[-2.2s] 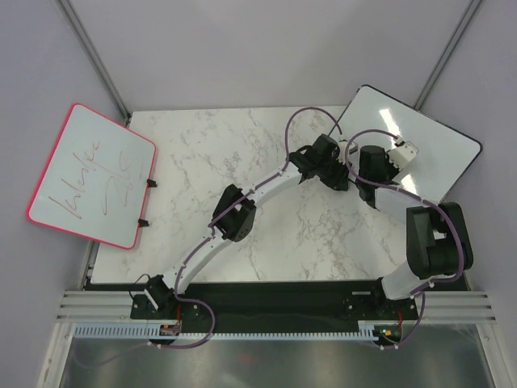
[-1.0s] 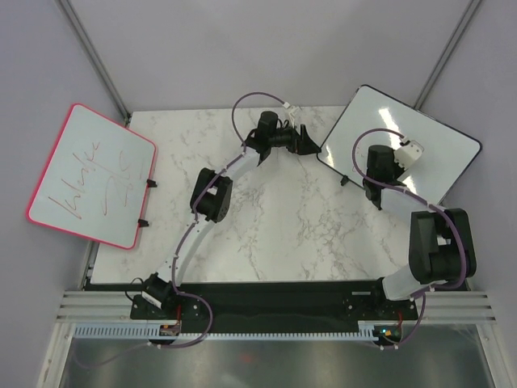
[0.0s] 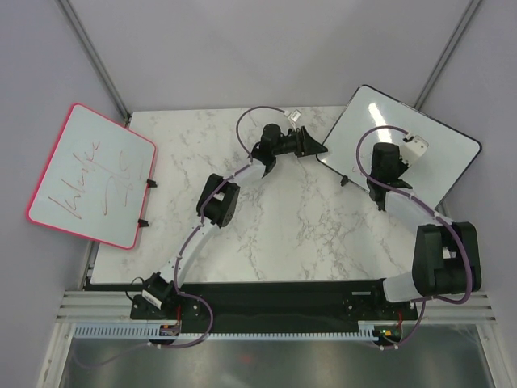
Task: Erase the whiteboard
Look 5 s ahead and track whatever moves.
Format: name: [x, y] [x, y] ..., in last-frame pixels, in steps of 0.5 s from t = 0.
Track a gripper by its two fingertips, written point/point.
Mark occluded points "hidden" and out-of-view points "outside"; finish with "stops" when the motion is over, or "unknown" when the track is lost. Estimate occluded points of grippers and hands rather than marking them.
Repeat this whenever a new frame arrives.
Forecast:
robot's right gripper: [390, 163]/[393, 165] [386, 161]/[389, 163] [357, 146]/[360, 146] [360, 148]/[363, 148] [357, 145]/[360, 146] [377, 142]/[380, 143] [359, 143]/[362, 144] [388, 168]/[390, 169] [363, 169]/[365, 169] [349, 164]/[351, 164] [366, 168]/[368, 167]

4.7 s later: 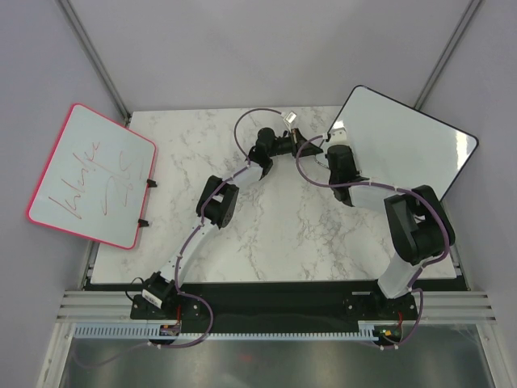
black bone-shaped eraser: hidden [379, 165] [353, 152] [401, 166] [393, 168] [403, 174] [376, 166] [383, 183] [392, 179] stops
robot's right gripper: [347, 162]/[350, 162] [381, 172]/[383, 171] [353, 157]/[355, 157] [401, 172]/[403, 173] [374, 168]/[376, 168] [403, 180]/[405, 180] [379, 172]/[381, 172] [386, 181]/[388, 180] [389, 178]/[391, 178] [405, 172]/[407, 172] [396, 176]/[398, 175]

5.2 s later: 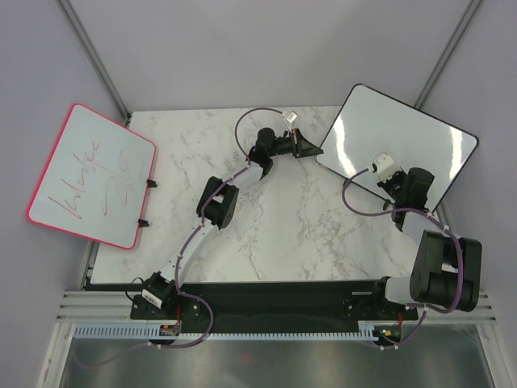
black-framed whiteboard: [396, 149] [394, 146] [393, 142] [391, 138] [389, 132] stops
black bone-shaped eraser: [389, 181] hidden hidden hidden hidden hidden hidden hidden hidden hidden [275, 230]
robot's right gripper: [394, 179]/[395, 178] [405, 202]/[406, 201] [396, 193]/[396, 193] [376, 174]/[376, 174] [373, 154]/[373, 154] [382, 133]/[382, 133] [338, 153]/[338, 153] [357, 144]/[357, 144] [401, 142]/[401, 142] [324, 169]/[324, 169] [277, 212]/[295, 192]

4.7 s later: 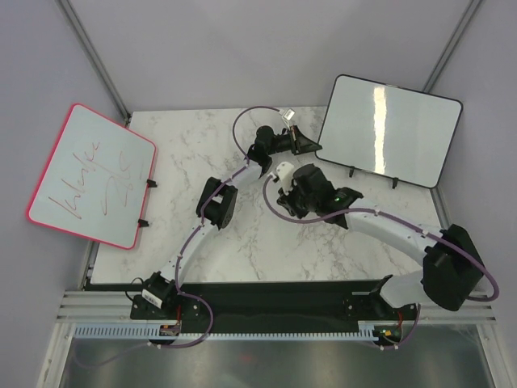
black-framed whiteboard: [389, 129] [389, 129] [389, 129] [389, 129] [389, 129] [389, 129] [389, 129] [388, 130] [389, 131] [392, 132] [396, 140]
robot's right gripper: [289, 205]/[290, 203] [290, 191]/[314, 178] [391, 175]/[410, 184] [391, 190]/[403, 194] [391, 181]/[400, 183] [393, 182]/[397, 182] [393, 183]/[396, 183] [392, 184]/[395, 184] [391, 185]/[394, 185] [389, 186]/[392, 187] [388, 195]/[390, 197]

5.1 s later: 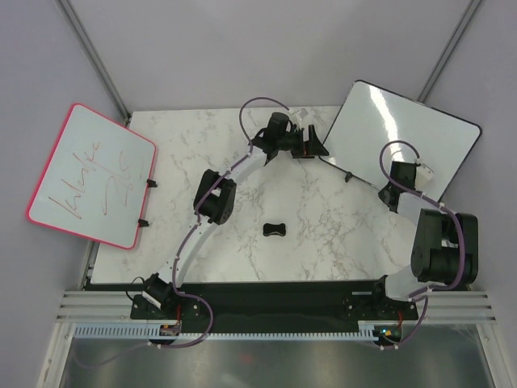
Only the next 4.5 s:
black-framed whiteboard: [398, 142] [414, 155] [421, 161] [419, 162] stops
robot's left gripper: [315, 156]/[328, 154] [316, 160]/[331, 161] [319, 163]/[334, 165] [318, 163]/[334, 165] [319, 163]/[334, 165] [319, 163]/[334, 165] [310, 165]/[326, 170] [247, 155]/[265, 168] [188, 211]/[207, 226] [183, 218]/[203, 234]
robot's right gripper: [387, 198]/[389, 200] [380, 207]/[381, 209] [380, 206]/[381, 208] [380, 206]/[381, 208] [379, 208]/[383, 215] [374, 203]/[381, 214] [354, 203]/[367, 210] [353, 194]/[368, 196] [338, 206]/[353, 208] [337, 202]/[352, 203]

